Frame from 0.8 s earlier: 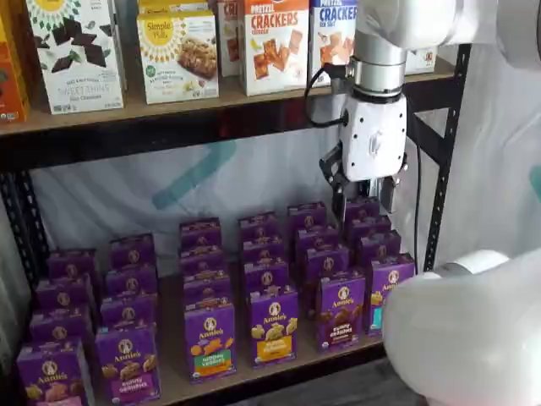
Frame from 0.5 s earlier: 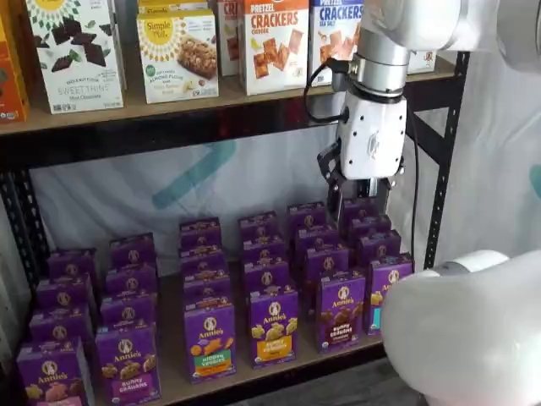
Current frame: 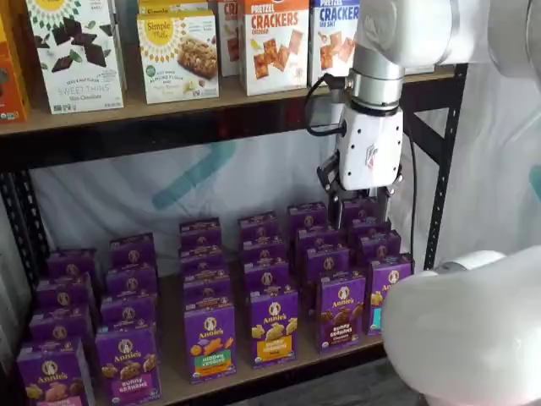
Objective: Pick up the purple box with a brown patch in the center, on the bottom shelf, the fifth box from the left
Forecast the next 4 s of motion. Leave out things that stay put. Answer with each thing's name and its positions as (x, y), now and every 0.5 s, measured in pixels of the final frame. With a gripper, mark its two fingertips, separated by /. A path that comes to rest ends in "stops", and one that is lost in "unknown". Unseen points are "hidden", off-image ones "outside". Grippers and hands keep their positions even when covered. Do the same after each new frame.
robot gripper: (336, 229)/(384, 222) (336, 248)/(382, 238) (336, 266)/(381, 256) (337, 283)/(380, 274) (338, 301)/(379, 293) (332, 303)/(373, 295) (326, 306)/(366, 298) (326, 300)/(364, 293) (327, 293)/(363, 286)

